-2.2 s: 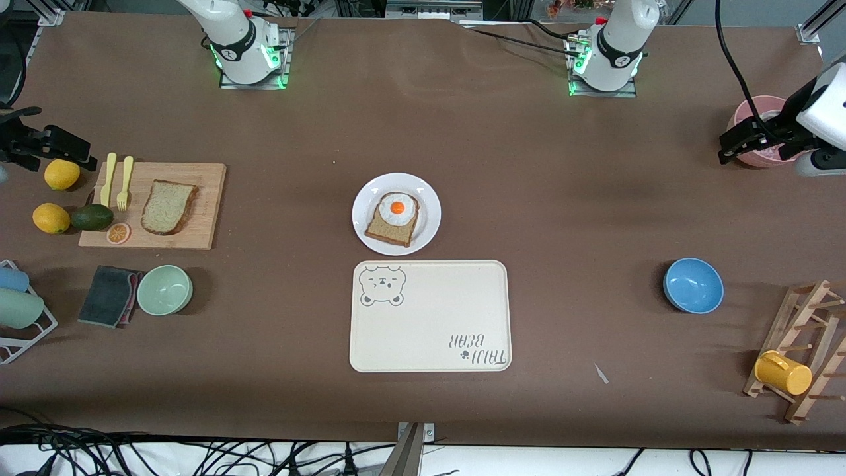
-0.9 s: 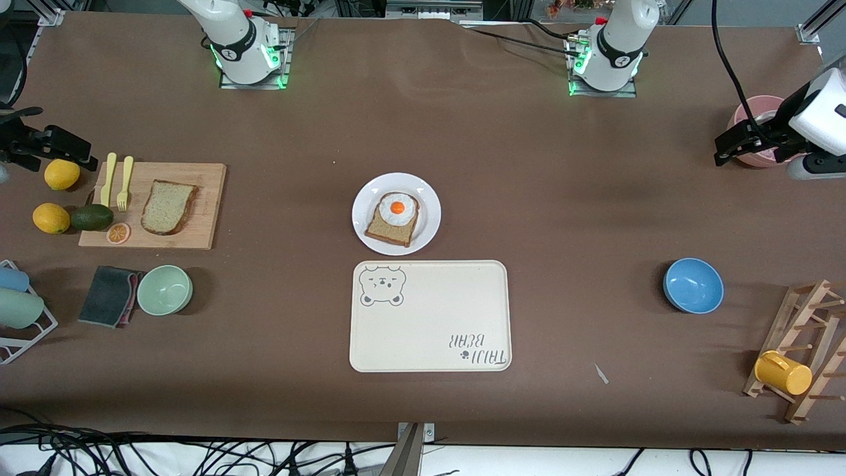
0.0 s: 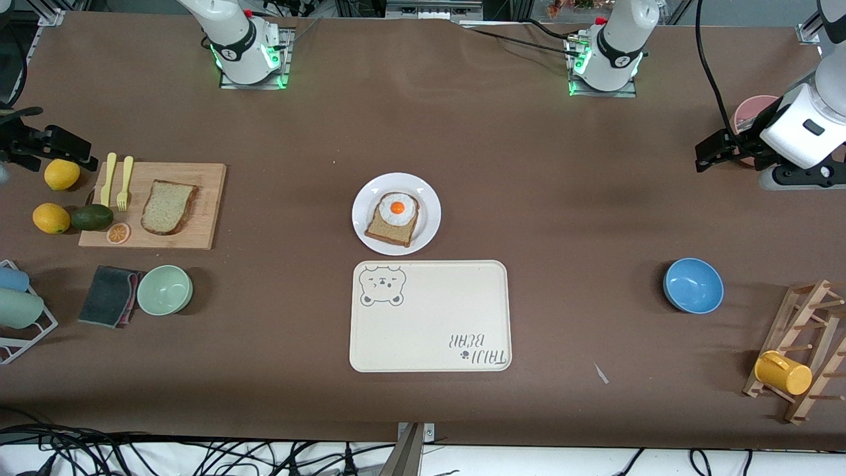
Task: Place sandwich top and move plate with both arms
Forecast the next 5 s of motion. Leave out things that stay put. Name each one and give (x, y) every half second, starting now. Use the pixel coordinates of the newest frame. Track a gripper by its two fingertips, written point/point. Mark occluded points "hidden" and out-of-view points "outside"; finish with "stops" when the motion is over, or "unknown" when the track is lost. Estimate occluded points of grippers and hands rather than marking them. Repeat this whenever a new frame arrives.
plain bread slice: (168, 208) (168, 208) (168, 208) (168, 208) hidden hidden hidden hidden (168, 208) (173, 207) (198, 203)
robot's right gripper: (41, 166)/(93, 166) (41, 166)/(93, 166) (41, 166)/(94, 166) (58, 169)/(108, 169) (114, 197)/(159, 197) (149, 210)/(189, 213) (165, 213)/(199, 219) (166, 213)/(193, 218) (175, 216)/(184, 218) (173, 217)/(177, 218) (196, 219)/(198, 219)

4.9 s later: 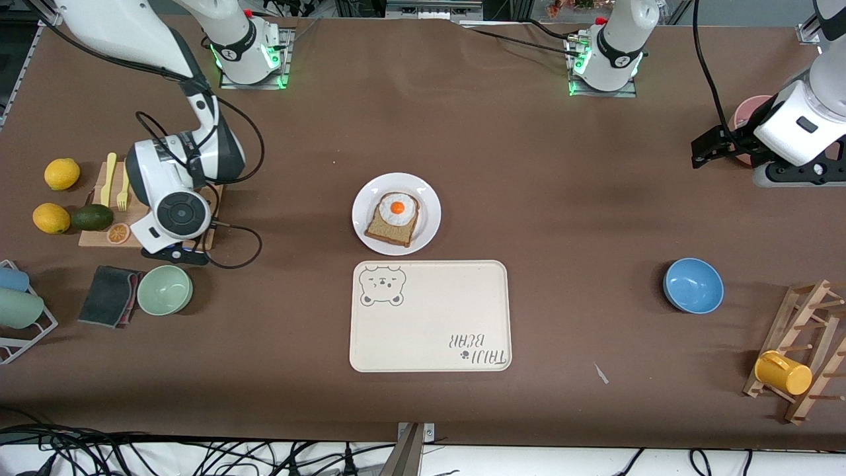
plain bread slice: (188, 204) hidden hidden (397, 206) stops
robot's left gripper: (695, 162)/(749, 162) (696, 161)/(750, 161) (696, 160)/(750, 159) (697, 159)/(751, 158) (697, 159)/(751, 158) (697, 159)/(751, 158) (696, 159)/(749, 158) (679, 186)/(730, 186) (631, 218)/(672, 219) (562, 230)/(594, 228) (500, 226)/(527, 224)
robot's right gripper: (185, 219)/(187, 219) (262, 212)/(264, 212) (358, 196)/(360, 197) (404, 201)/(406, 201) (405, 212)/(412, 214) (384, 219)/(417, 227) (292, 223)/(335, 227) (157, 218)/(202, 218) (94, 178)/(143, 177) (63, 182)/(112, 185) (63, 159)/(111, 161)

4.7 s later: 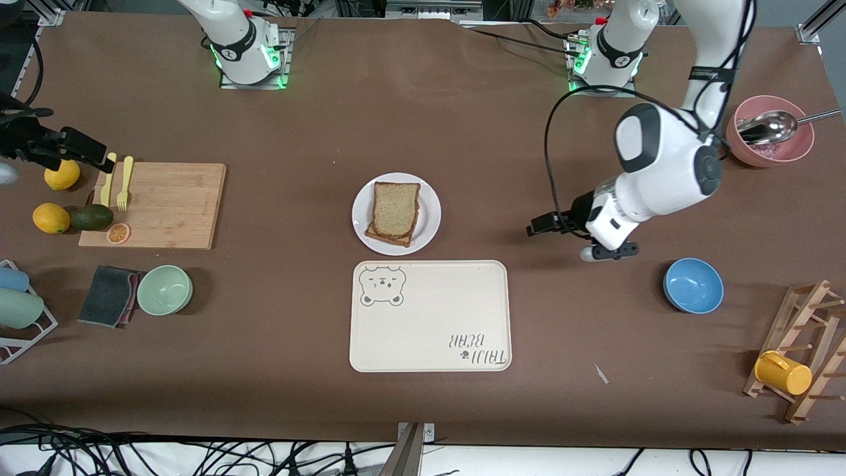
robot's left gripper: (528, 231)/(558, 229) (486, 224)/(511, 224) (459, 217)/(480, 220) (440, 213)/(457, 220) (434, 210)/(451, 217) (423, 207)/(438, 215) (422, 208)/(434, 215) (423, 210)/(431, 215) stops

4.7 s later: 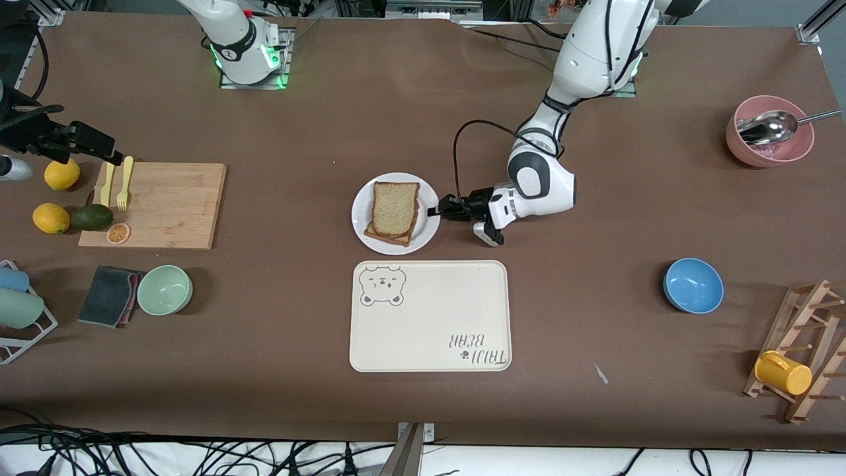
plain bread slice: (395, 210) (400, 226) (405, 241) (413, 262) (434, 299) (437, 310) stops
white plate: (397, 213) (401, 229) (406, 246) (415, 267) (437, 304) (441, 314) stops
bread slice with fried egg: (393, 219) (398, 235) (404, 251) (413, 272) (437, 310) (441, 321) stops
robot's left gripper: (428, 213)/(428, 213) (428, 217)/(429, 217) (432, 228)/(432, 229) (451, 260)/(451, 260) (471, 293)/(472, 293) (472, 302)/(473, 302) (471, 302)/(473, 302) (471, 300)/(477, 299) (482, 288)/(489, 288) (495, 276)/(502, 277) (526, 252)/(541, 257)

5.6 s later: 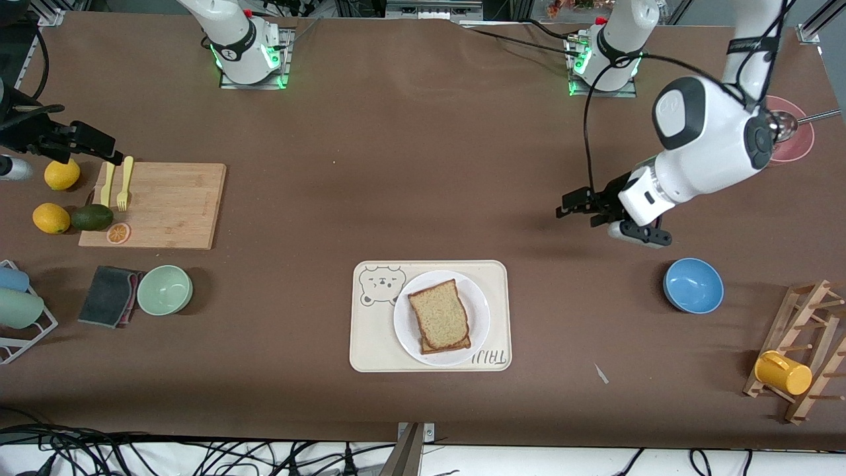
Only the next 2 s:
robot's left gripper: (559, 212)/(591, 221) (633, 172)/(675, 182) (680, 154)/(732, 157) (711, 146)/(770, 147) (717, 147)/(776, 146)

